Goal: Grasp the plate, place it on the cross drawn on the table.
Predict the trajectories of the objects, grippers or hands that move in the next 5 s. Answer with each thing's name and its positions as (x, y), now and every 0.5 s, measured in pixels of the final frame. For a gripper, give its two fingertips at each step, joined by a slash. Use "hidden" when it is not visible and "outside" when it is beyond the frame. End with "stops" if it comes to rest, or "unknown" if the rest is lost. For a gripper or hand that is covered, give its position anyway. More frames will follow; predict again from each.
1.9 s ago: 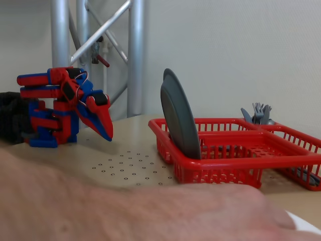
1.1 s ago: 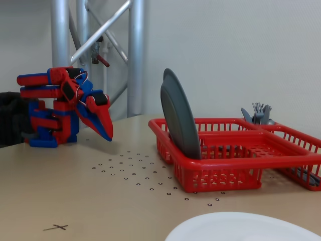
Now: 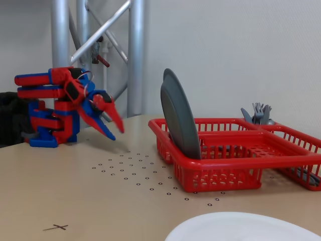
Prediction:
gray plate: (181, 116) (181, 116) (181, 116) (181, 116) (181, 116) (185, 117) (200, 113) (179, 91) (158, 70) (136, 48) (79, 182)
gripper: (119, 139)/(116, 140) (153, 100)/(155, 93) (159, 96)/(164, 80) (150, 106)/(153, 91) (165, 114)/(169, 102) (168, 117)/(170, 113) (171, 113)/(171, 113) (177, 99)/(177, 99) (160, 55)/(160, 55) (113, 46)/(113, 46) (64, 149)/(63, 149)

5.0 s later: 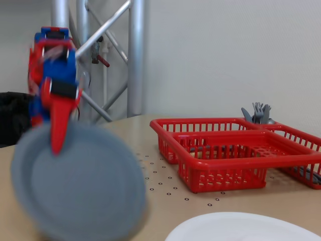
gray plate: (79, 182) (65, 206) (75, 222) (77, 225) stops
gripper: (64, 149)/(63, 149) (40, 193)/(39, 193) (35, 221)/(21, 219) (55, 193)/(38, 189) (148, 115)/(148, 115) (158, 66)/(158, 66) (124, 116)/(124, 116) (117, 136)/(117, 136) (115, 139)/(115, 139) stops

